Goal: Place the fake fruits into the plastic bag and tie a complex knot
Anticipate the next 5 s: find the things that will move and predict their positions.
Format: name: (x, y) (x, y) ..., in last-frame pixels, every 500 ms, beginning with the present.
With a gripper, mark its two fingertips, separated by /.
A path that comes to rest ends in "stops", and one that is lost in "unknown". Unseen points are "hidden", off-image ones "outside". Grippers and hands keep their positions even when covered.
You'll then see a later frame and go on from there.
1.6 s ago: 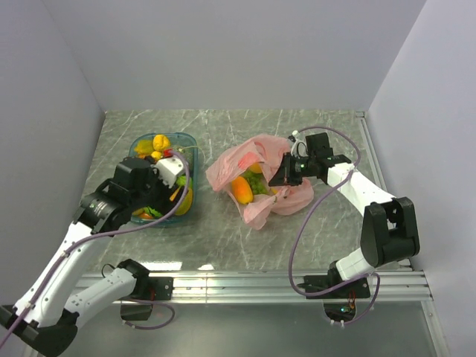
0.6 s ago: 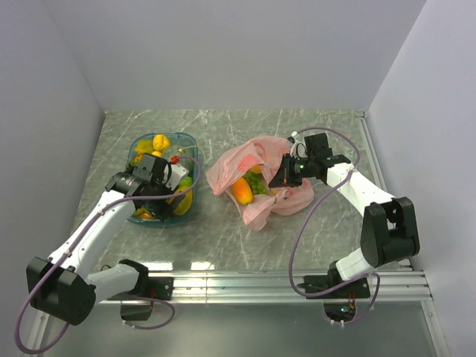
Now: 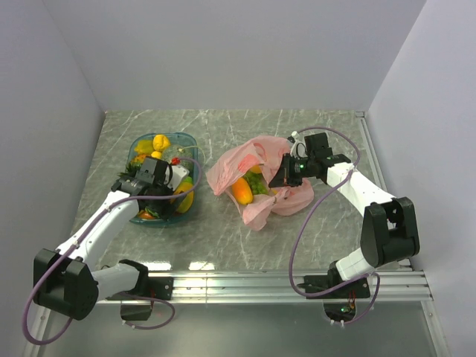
round green fruit: (155, 208) hidden hidden (241, 180) (256, 172) (260, 182) (256, 195) stops
robot's left gripper: (147, 198)/(168, 213) (144, 199)/(163, 214) (175, 182)/(188, 203) (241, 180)/(250, 199) (247, 164)/(260, 180) (251, 178)/(262, 197) (199, 139)/(216, 157) (127, 191)/(154, 202) (117, 202)/(143, 213) (120, 199)/(145, 209) (125, 200)/(147, 210)

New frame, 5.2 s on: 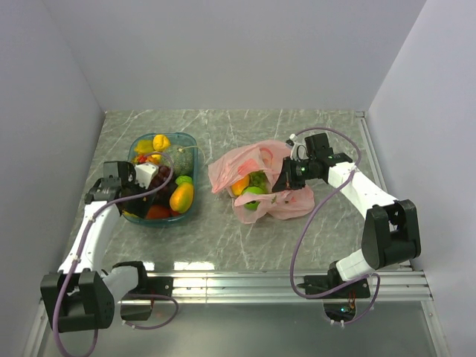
pink plastic bag: (262, 181) (262, 180) (266, 179) (269, 180) (271, 179) (269, 173) (271, 170) (271, 170) (272, 179) stops
round green fruit: (254, 197) (253, 198) (253, 197) (252, 196) (251, 190) (253, 182) (255, 182) (255, 182) (254, 205) hidden hidden
yellow lemon: (133, 206) (141, 204) (198, 187) (248, 170) (264, 165) (270, 159) (269, 154) (268, 154) (264, 157) stops
robot's left gripper: (127, 201)/(146, 210) (129, 205)/(147, 218) (195, 179)/(206, 196) (246, 176)/(255, 193) (251, 148)/(267, 167) (205, 135)/(218, 154) (209, 143)/(220, 165) (231, 151)/(231, 151) (238, 167)/(238, 167) (237, 177)/(237, 177) (236, 179)/(236, 179)
robot's right gripper: (273, 190)/(273, 190) (272, 189)/(272, 189) (272, 183)/(272, 183) (274, 184)/(274, 184) (276, 181)/(276, 181) (279, 171)/(279, 171) (279, 162)/(279, 162) (277, 160)/(278, 160) (279, 156)/(295, 138) (244, 221)/(248, 196) (230, 235)/(232, 211)

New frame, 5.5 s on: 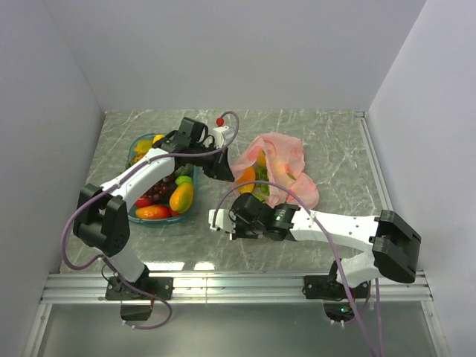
pink plastic bag: (273, 181) (273, 177) (275, 172) (266, 181) (257, 189) (254, 193) (253, 201) (254, 204) (254, 203) (251, 193) (252, 180)
yellow lemon: (263, 159) (262, 158) (261, 162) hidden hidden hidden hidden (249, 196) (249, 196) hidden (238, 181)
robot's left gripper: (234, 180)/(234, 180) (234, 179)/(234, 179) (238, 144)/(238, 144) (226, 116)/(226, 116) (214, 154)/(214, 154) (223, 125)/(234, 143) (265, 160)/(264, 175) (276, 169)/(275, 180) (280, 171)/(280, 171) (270, 135)/(270, 135) (271, 125)/(271, 125)
robot's right gripper: (239, 227)/(239, 227) (241, 205)/(241, 205) (269, 167)/(269, 167) (318, 145)/(318, 145) (294, 149)/(294, 149) (280, 157)/(280, 157) (273, 171)/(273, 171) (270, 176)/(270, 176) (267, 187)/(274, 166) (280, 193)/(294, 177) (280, 147)/(284, 142)

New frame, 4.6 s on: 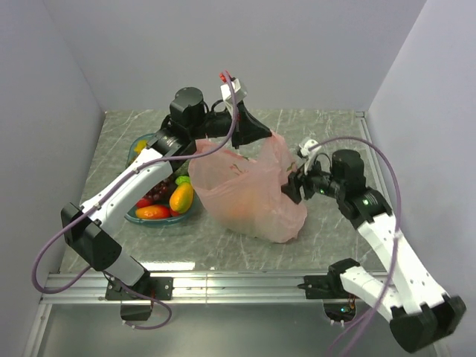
pink plastic bag: (250, 190) (252, 176) (252, 176) (253, 175) (256, 177) (260, 183) stops
yellow lemon: hidden (238, 181) (237, 180) (238, 178) (252, 176) (258, 180) stops
robot's left gripper: (271, 132)/(271, 132) (270, 123)/(270, 123) (273, 126)/(273, 126) (276, 127)/(276, 127) (274, 126)/(274, 126) (254, 115)/(263, 132) (244, 136)/(251, 158) (249, 145)/(250, 170) (251, 142)/(260, 170) (257, 134)/(267, 163) (261, 146)/(261, 146)
robot's right gripper: (279, 187)/(292, 174) (280, 152)/(289, 138) (281, 145)/(301, 124) (259, 137)/(274, 122) (267, 152)/(268, 152) (271, 166)/(271, 166) (272, 172)/(272, 172) stops

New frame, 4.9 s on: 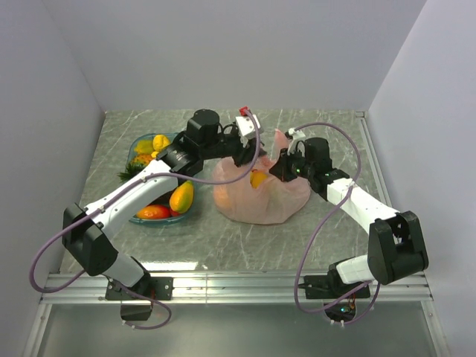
yellow lemon: (258, 179) (257, 180) (255, 180) (253, 177) (251, 176) (250, 177) (248, 177) (246, 177) (245, 177) (247, 183) (246, 192)
robot's left gripper: (263, 145)/(266, 151) (254, 154)/(254, 154) (248, 148)/(248, 148) (249, 148)/(249, 148) (246, 151)/(246, 151) (241, 155)/(241, 155) (241, 161)/(241, 161) (240, 167)/(240, 167) (240, 169)/(240, 169) (241, 163)/(241, 163) (239, 150)/(239, 150)
robot's right gripper: (270, 170)/(270, 170) (273, 161)/(285, 151) (245, 172)/(255, 153) (226, 167)/(237, 147) (226, 175)/(231, 167) (236, 192)/(241, 187) (234, 181)/(244, 158) (225, 178)/(234, 153) (229, 178)/(240, 152) (221, 179)/(229, 163) (235, 181)/(235, 181)

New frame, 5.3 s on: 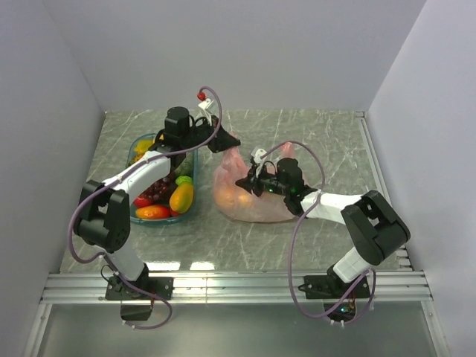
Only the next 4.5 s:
robot's left gripper: (239, 142)/(239, 142) (239, 140)/(240, 140) (239, 141)/(240, 143) (240, 138)/(244, 143) (231, 131)/(237, 146) (213, 148)/(221, 166) (227, 154)/(231, 168) (242, 168)/(242, 168) (256, 173)/(256, 173) (261, 172)/(261, 172)
robot's right gripper: (236, 182)/(236, 182) (232, 188)/(242, 173) (228, 182)/(237, 158) (264, 166)/(278, 138) (290, 177)/(307, 158) (285, 175)/(295, 161) (281, 166)/(284, 161) (270, 163)/(270, 163) (264, 175)/(265, 173) (260, 175)/(262, 170)

